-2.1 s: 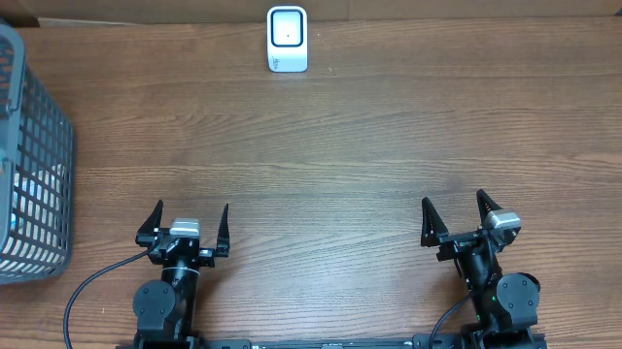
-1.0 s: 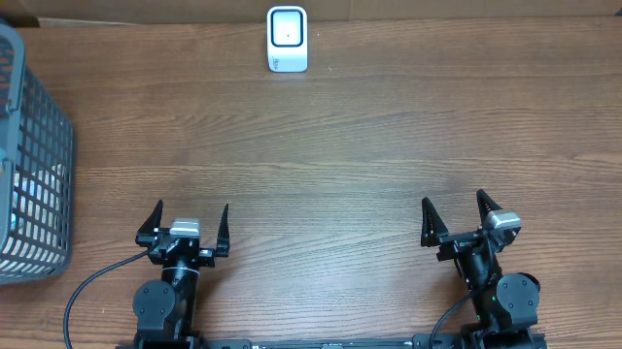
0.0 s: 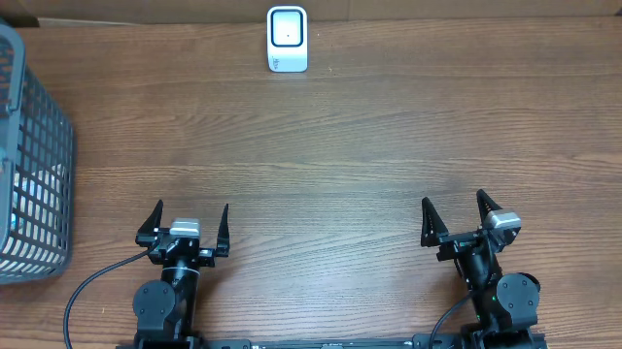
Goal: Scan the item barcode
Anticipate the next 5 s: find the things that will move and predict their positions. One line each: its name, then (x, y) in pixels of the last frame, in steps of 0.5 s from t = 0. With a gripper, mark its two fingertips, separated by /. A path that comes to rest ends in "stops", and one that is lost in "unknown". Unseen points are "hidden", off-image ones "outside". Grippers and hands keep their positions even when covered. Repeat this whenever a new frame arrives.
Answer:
robot's left gripper: (164, 202)/(218, 206) (165, 199)/(220, 204) (156, 145)/(216, 155) (174, 83)/(231, 93) outside outside (1, 225)/(19, 205) outside/(15, 208) outside/(2, 203) outside/(3, 209) outside

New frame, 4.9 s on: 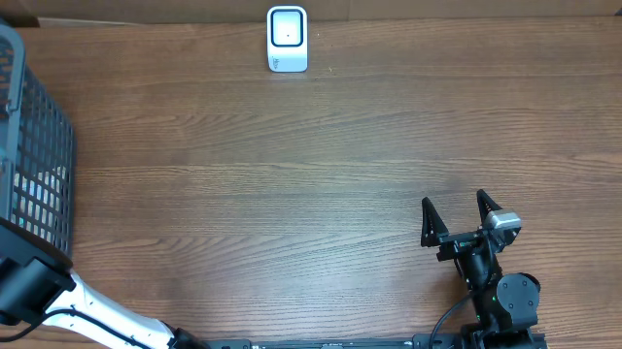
small teal tissue pack: hidden hidden (236, 100) (301, 150) (303, 151) (306, 156) stops
robot's left gripper: outside outside (238, 90)/(238, 90) (307, 147)/(307, 147) (308, 136)/(308, 136) (280, 94)/(301, 98) (82, 60)/(116, 44) outside outside outside/(2, 202) outside/(8, 212)

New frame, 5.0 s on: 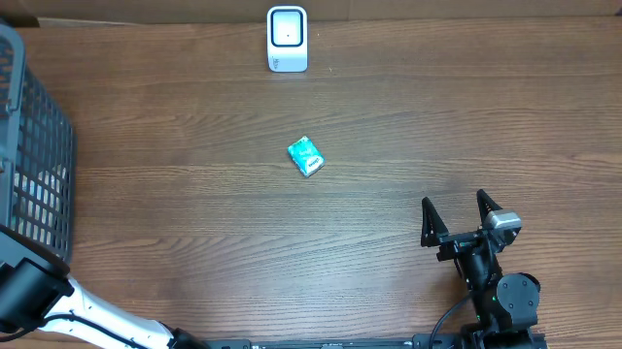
teal wipes packet: hidden hidden (5, 60) (260, 115) (273, 162) stops
robot's left gripper: outside/(8, 212) outside (11, 63)/(11, 63) (264, 120)/(264, 120) (267, 155)/(307, 157) (162, 60)/(216, 52) outside outside outside/(21, 157) (11, 209)/(47, 174) (29, 207)/(56, 183)

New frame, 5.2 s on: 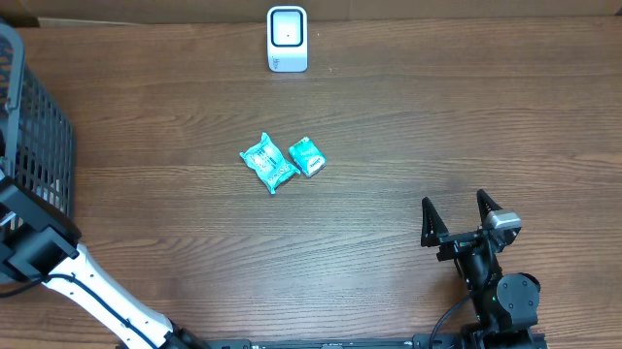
beige plastic pouch: hidden hidden hidden (97, 102) (211, 147) (250, 183) (250, 190) stops
robot's left gripper: (35, 204)/(50, 191) (30, 201)/(37, 194) outside (66, 59)/(79, 53) (251, 123)/(263, 124) (254, 156)/(299, 162) (142, 86)/(200, 75) outside outside outside outside

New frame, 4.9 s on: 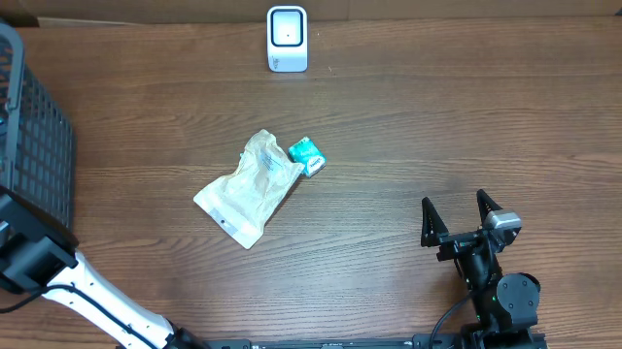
jar with green lid: hidden hidden hidden hidden (100, 83) (205, 121) (222, 134) (224, 137) stops
robot's left gripper: outside outside/(1, 143) outside outside (105, 96)/(131, 82) (202, 128)/(226, 124) (204, 124)/(227, 121) (204, 138)/(247, 135) (175, 85)/(227, 80) outside outside

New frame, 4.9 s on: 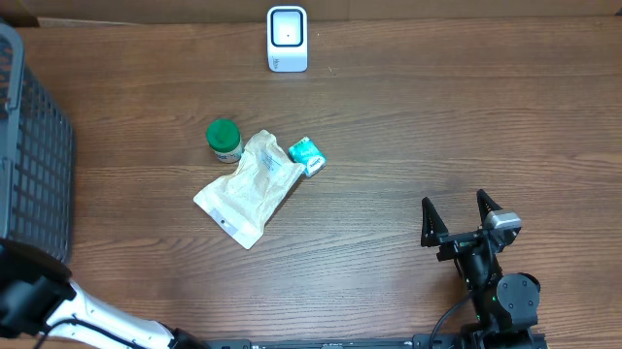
small orange packet: hidden hidden hidden hidden hidden (253, 117) (241, 167) stops
robot's left gripper: outside outside outside outside (43, 94)/(44, 94) (241, 150)/(241, 150) (221, 164)/(267, 164) (136, 122)/(189, 108) (1, 121)/(61, 95) stops

